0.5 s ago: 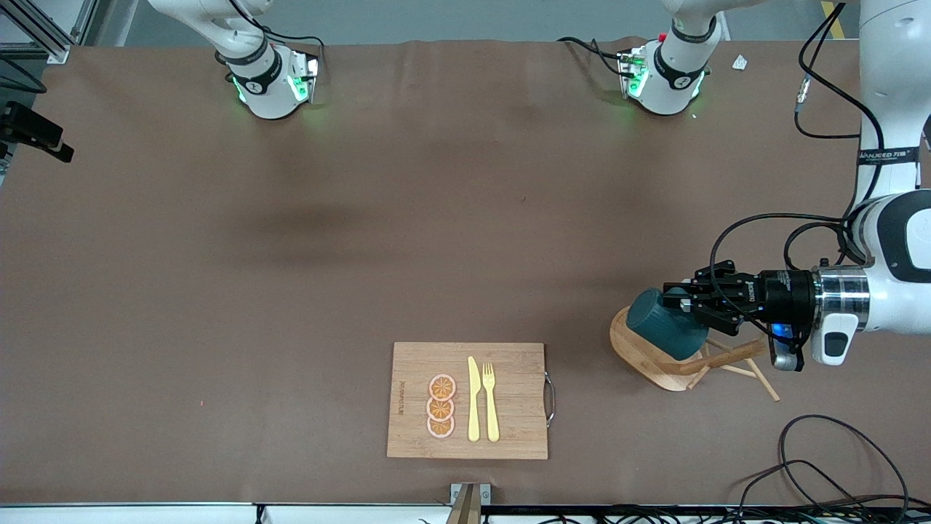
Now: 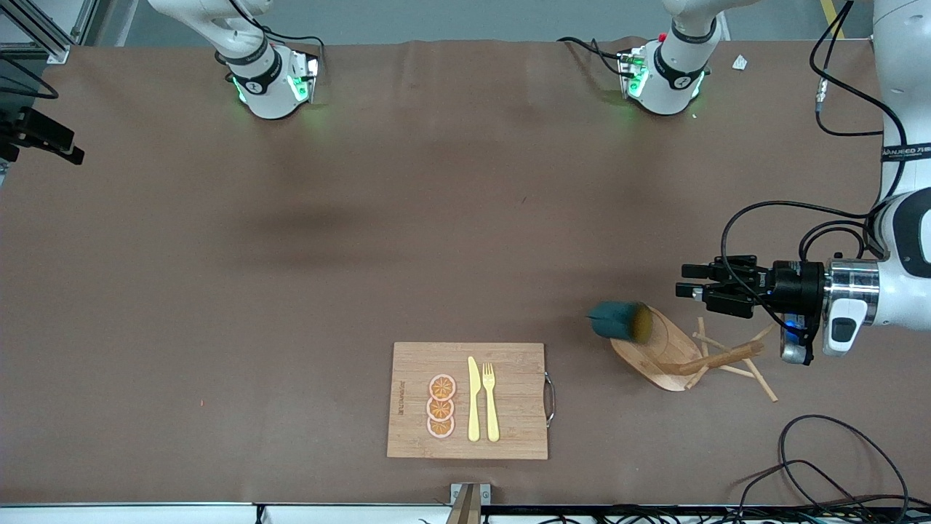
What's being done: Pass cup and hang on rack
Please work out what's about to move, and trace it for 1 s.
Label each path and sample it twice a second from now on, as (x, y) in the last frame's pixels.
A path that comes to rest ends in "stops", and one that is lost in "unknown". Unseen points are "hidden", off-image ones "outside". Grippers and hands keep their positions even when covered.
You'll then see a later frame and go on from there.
dark teal cup: (621, 320) (515, 261) (486, 232)

